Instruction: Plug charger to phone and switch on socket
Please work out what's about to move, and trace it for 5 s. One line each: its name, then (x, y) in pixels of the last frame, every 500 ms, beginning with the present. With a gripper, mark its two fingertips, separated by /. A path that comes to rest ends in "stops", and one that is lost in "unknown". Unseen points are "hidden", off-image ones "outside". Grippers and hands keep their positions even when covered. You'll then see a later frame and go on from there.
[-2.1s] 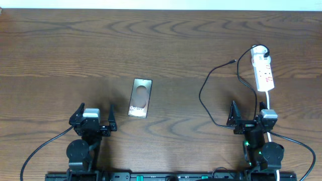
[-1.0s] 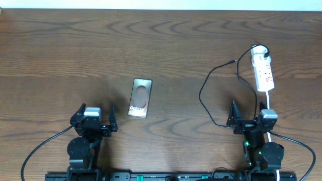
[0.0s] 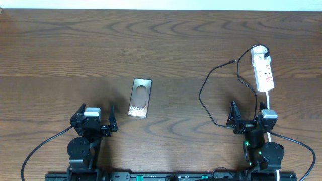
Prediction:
robot's left gripper: (85, 105)/(111, 106) (85, 105)/(111, 106) (85, 105)/(111, 106) (87, 103)/(112, 104) (90, 94)/(117, 98) (99, 82)/(125, 88) (127, 77)/(151, 88) (134, 79)/(159, 91) (133, 79)/(159, 90) (140, 81)/(163, 90) (132, 85)/(154, 91)

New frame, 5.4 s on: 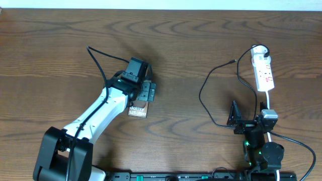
Galaxy smartphone: (140, 98) (140, 98) (140, 98) (140, 98) (141, 98) (141, 98) (140, 99) (140, 99) (139, 102) (145, 105) (153, 107)
robot's left gripper: (129, 87)/(151, 91) (130, 93)/(151, 96) (130, 96)/(151, 99) (132, 96)/(152, 99) (134, 92)/(152, 95) (132, 95)/(152, 98) (133, 96)/(150, 99) (133, 96)/(150, 99) (132, 100)/(149, 103) (138, 104)/(155, 106) (146, 105)/(163, 106)

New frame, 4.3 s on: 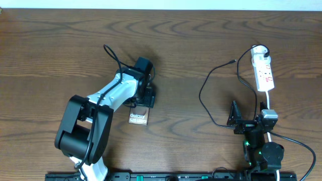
Galaxy smartphone: (141, 104) (149, 106) (159, 108) (172, 100) (182, 87) (185, 83) (185, 83) (185, 83) (185, 84) (185, 83) (187, 78)
robot's left gripper: (134, 102)/(151, 105) (142, 104)/(159, 105) (151, 107)/(167, 106) (165, 104)/(178, 99) (180, 85)/(186, 76) (181, 87)/(186, 75) (181, 88)/(187, 72) (181, 89)/(187, 72) (181, 90)/(187, 73) (181, 89)/(187, 72) (183, 82)/(188, 67)

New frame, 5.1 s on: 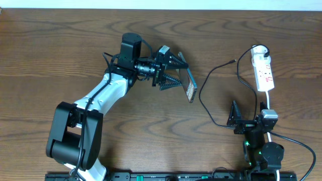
robot's right gripper: (234, 102)/(260, 103) (231, 102)/(248, 104) (218, 109)/(227, 108) (214, 113)/(229, 110) (221, 128)/(242, 122) (212, 139)/(228, 128) (220, 127)/(241, 117) (217, 108)/(235, 100) (225, 94)/(247, 86) (209, 82)/(235, 74) (184, 94)/(211, 84)

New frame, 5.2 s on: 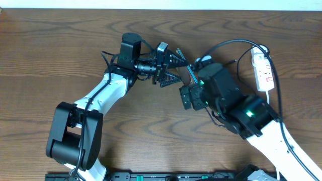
Galaxy smartphone: (187, 73) (187, 73) (187, 73) (187, 73) (187, 73) (187, 73) (186, 73) (185, 75) (186, 76) (209, 84) (218, 98)
robot's left gripper: (182, 77)/(188, 64) (182, 77)/(188, 64) (182, 77)/(188, 64) (182, 77)/(188, 64) (182, 77)/(188, 64) (182, 77)/(188, 64) (182, 77)/(188, 64) (182, 77)/(187, 64) (182, 76)/(186, 65) (173, 59)/(175, 51) (169, 43)/(170, 40)
robot's right gripper: (181, 89)/(209, 80) (180, 83)/(208, 76) (200, 106)/(230, 101) (189, 103)/(218, 104) (179, 85)/(207, 85) (174, 88)/(195, 83) (179, 85)/(188, 82) (186, 83)/(186, 83) (187, 84)/(187, 84) (211, 92)/(211, 92) (222, 106)/(222, 106)

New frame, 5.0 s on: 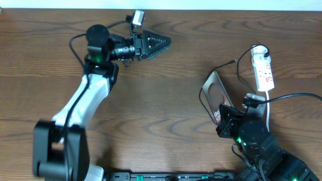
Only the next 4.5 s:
Galaxy smartphone: (218, 98) (209, 106) (207, 109) (210, 110) (236, 106) (238, 100) (211, 91) (194, 88) (177, 82) (170, 81)
robot's left gripper: (169, 43)/(170, 40) (153, 42)/(159, 42) (124, 65)/(138, 60) (109, 78)/(125, 71) (109, 79)/(124, 71) (109, 81)/(125, 73) (118, 84)/(132, 76) (130, 88)/(143, 79) (140, 85)/(151, 76) (154, 82)/(164, 74)
robot's right gripper: (222, 106)/(222, 106) (214, 113)/(214, 113) (213, 115)/(213, 115) (217, 117)/(217, 117) (241, 113)/(241, 113) (239, 107)/(239, 107) (215, 100)/(215, 100) (199, 98)/(199, 98) (183, 91)/(183, 91) (175, 91)/(175, 91)

